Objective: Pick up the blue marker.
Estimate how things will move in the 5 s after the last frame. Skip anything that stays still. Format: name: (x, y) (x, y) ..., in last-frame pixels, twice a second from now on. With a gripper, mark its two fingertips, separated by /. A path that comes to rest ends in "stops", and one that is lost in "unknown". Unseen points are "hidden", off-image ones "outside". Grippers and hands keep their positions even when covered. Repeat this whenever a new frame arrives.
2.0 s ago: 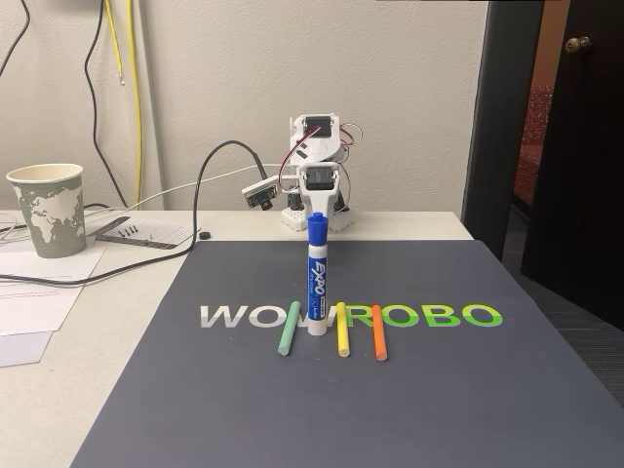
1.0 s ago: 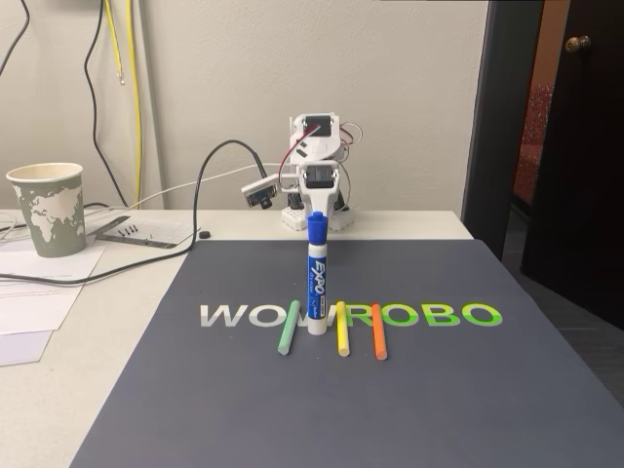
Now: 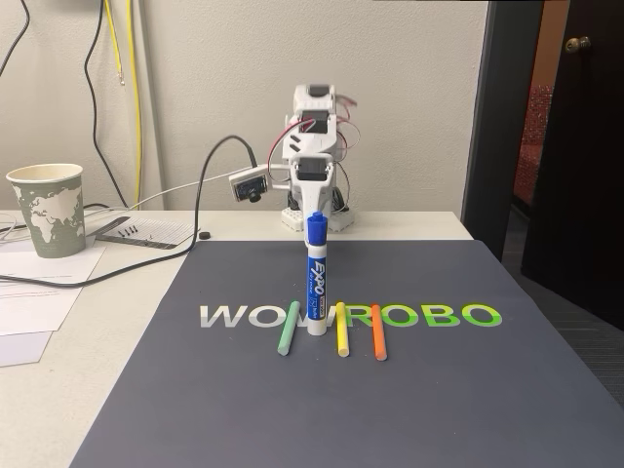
gripper: (310, 248)/(310, 248) (302, 254)/(302, 254) (298, 253)/(298, 253) (297, 250)/(297, 250) (314, 254)/(314, 254) (318, 244)/(319, 244) (320, 231)/(320, 231) (319, 243)/(319, 243) (318, 237)/(319, 237) (320, 250)/(322, 250) (320, 249)/(336, 247)

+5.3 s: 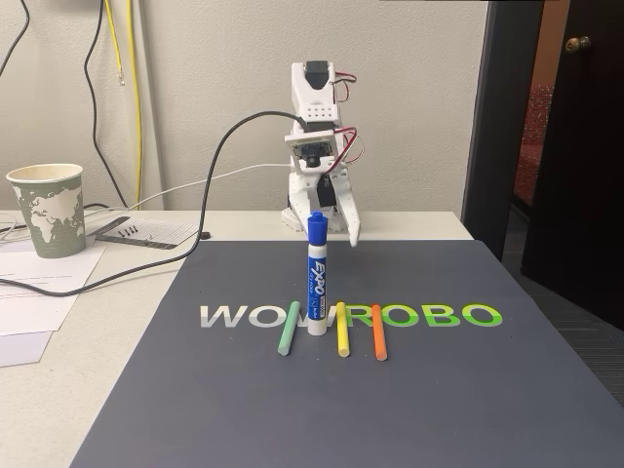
gripper: (320, 253)/(345, 250) (321, 255)/(347, 252) (332, 257)/(358, 253) (313, 254)/(343, 251) (305, 261)/(346, 257) (304, 266)/(347, 262) (302, 272)/(345, 268) (301, 280)/(345, 276) (299, 285)/(343, 281) (299, 285)/(329, 283) (298, 285)/(312, 283)

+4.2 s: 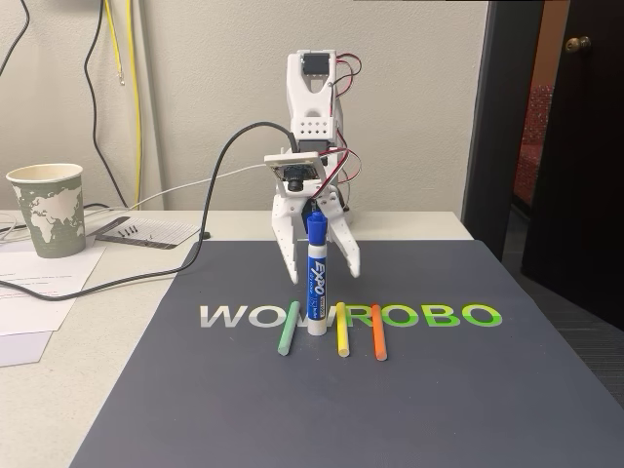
blue Expo marker: (317, 275) (312, 275) (307, 274) (305, 259) (308, 222) (312, 173) (308, 145) (297, 137) (289, 148) (289, 156) (296, 154)
gripper: (299, 285)/(342, 281) (298, 285)/(320, 283) (298, 284)/(309, 283) (298, 284)/(309, 283) (299, 251)/(308, 249) (310, 190)/(318, 185) (304, 147)/(307, 138) (290, 138)/(288, 129) (287, 158)/(285, 149) (287, 167)/(285, 159) (293, 167)/(291, 159)

